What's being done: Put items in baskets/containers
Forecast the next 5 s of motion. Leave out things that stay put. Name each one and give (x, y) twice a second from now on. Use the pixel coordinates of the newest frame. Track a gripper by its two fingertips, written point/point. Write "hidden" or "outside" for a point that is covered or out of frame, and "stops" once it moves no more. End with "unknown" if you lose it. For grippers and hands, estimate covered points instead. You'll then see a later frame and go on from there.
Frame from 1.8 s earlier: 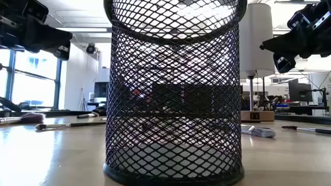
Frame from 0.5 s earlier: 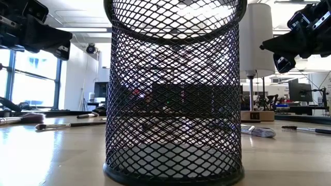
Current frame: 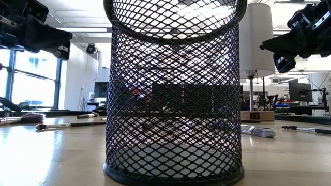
medium black makeup brush: (93, 115) (93, 115) (93, 115) (93, 115) (93, 115) (93, 115) (93, 115) (93, 115) (93, 115) (97, 89) (102, 57)
robot's left gripper: (69, 38)/(69, 38) (69, 38)/(69, 38) (72, 17)/(72, 17) (112, 26)/(112, 26) (113, 41)/(113, 41) (98, 67)/(102, 66) (91, 96)/(101, 96) (91, 112)/(101, 112) (89, 117)/(97, 118) (97, 116)/(97, 116) (121, 70)/(121, 70)

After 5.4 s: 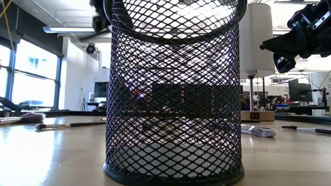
medium black makeup brush: (106, 32) (139, 17) (172, 2) (173, 38) (174, 74) stops
robot's left gripper: (129, 23)/(129, 23) outside outside outside outside outside outside (105, 4)/(105, 4) (79, 15)/(79, 15) (70, 10)/(70, 10) (67, 9)/(67, 9)
robot's right gripper: (263, 46)/(263, 46) (263, 46)/(263, 46) (263, 46)/(263, 46) (263, 46)/(263, 46) (263, 46)/(263, 46) (263, 45)/(263, 45) (262, 45)/(262, 45) (259, 38)/(259, 38) (214, 48)/(214, 48) (209, 101)/(209, 101) (216, 113)/(215, 112)

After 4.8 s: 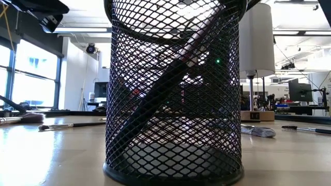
slim black makeup brush: (213, 118) (213, 118) (213, 118) (213, 118) (213, 101) (233, 39) (198, 18) (168, 53) (170, 80) (175, 85) (178, 86)
robot's left gripper: (67, 9)/(67, 9) (67, 10)/(67, 10) (64, 12)/(64, 12) (60, 8)/(60, 8) (71, 10)/(71, 10) (79, 20)/(79, 20) (85, 21)/(85, 21) (84, 20)/(84, 20) (91, 26)/(90, 23) (97, 34)/(97, 18) (29, 77)/(41, 78)
robot's right gripper: (215, 108)/(215, 108) (218, 118)/(217, 116) (217, 122)/(216, 121) (215, 126)/(215, 126) (212, 102)/(212, 102) (213, 16)/(213, 16) outside outside outside (271, 51)/(273, 57) (267, 54)/(270, 59)

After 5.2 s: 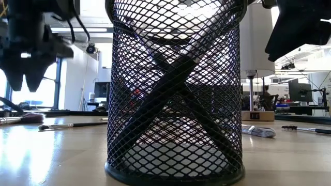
slim black makeup brush: (179, 87) (179, 87) (179, 87) (179, 87) (179, 87) (181, 87) (184, 88) (188, 90) (191, 92) stops
large powder brush: (16, 120) (17, 119) (22, 117) (72, 53) hidden hidden hidden (181, 72) (177, 76) stops
robot's left gripper: (19, 91)/(33, 93) (17, 119)/(34, 119) (40, 122)/(42, 121) (121, 31)/(122, 30) outside outside outside outside outside (79, 54)/(77, 50) (63, 32)/(62, 32)
robot's right gripper: (267, 54)/(270, 59) (266, 53)/(269, 58) (266, 49)/(269, 56) (275, 35)/(276, 44) (277, 37)/(278, 45) (279, 36)/(280, 45) (278, 33)/(279, 42) (278, 32)/(279, 42) (277, 32)/(278, 42) (267, 33)/(269, 42) (212, 49)/(212, 49)

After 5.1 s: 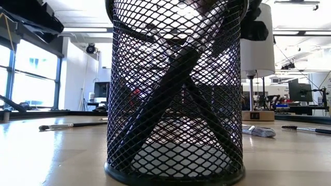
thin spoolie brush: (310, 130) (303, 123) (296, 117) (290, 112) hidden (167, 13) (159, 47) (157, 74) (164, 80) (168, 84) (168, 84)
robot's left gripper: (61, 28)/(61, 28) (55, 14)/(55, 14) (52, 13)/(52, 12) (45, 6)/(45, 6) (45, 6)/(45, 6) (46, 6)/(46, 6) (46, 5)/(46, 5) (65, 18)/(62, 13) (95, 26)/(97, 14) (135, 69)/(145, 61) (143, 102)/(156, 100)
robot's right gripper: (219, 58)/(219, 58) (278, 107)/(281, 106) (295, 137)/(298, 136) (260, 87)/(260, 88) outside outside outside outside (290, 58)/(291, 59) outside outside

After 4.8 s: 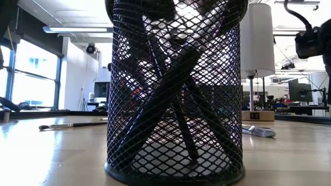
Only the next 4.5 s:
large powder brush: (177, 76) (177, 76) (177, 76) (177, 76) (177, 76) (177, 76) (180, 76) (189, 77) (183, 78) (181, 78)
thin spoolie brush: (168, 84) (168, 84) (168, 84) (168, 84) (168, 84) (168, 84) (168, 84) (171, 84) (180, 83) (182, 84)
thick black makeup brush: (158, 125) (158, 125) (158, 125) (158, 125) hidden hidden hidden (185, 43) (190, 74) (190, 80)
robot's left gripper: (146, 92)/(158, 88) (147, 118)/(161, 117) (149, 128)/(151, 128) (160, 102)/(160, 102) outside outside outside outside outside outside
robot's right gripper: outside outside (326, 97)/(326, 97) (321, 96)/(321, 96) (323, 96)/(323, 96) (328, 95)/(328, 95) (328, 89)/(328, 89) outside (325, 78)/(325, 78) (294, 69)/(294, 69)

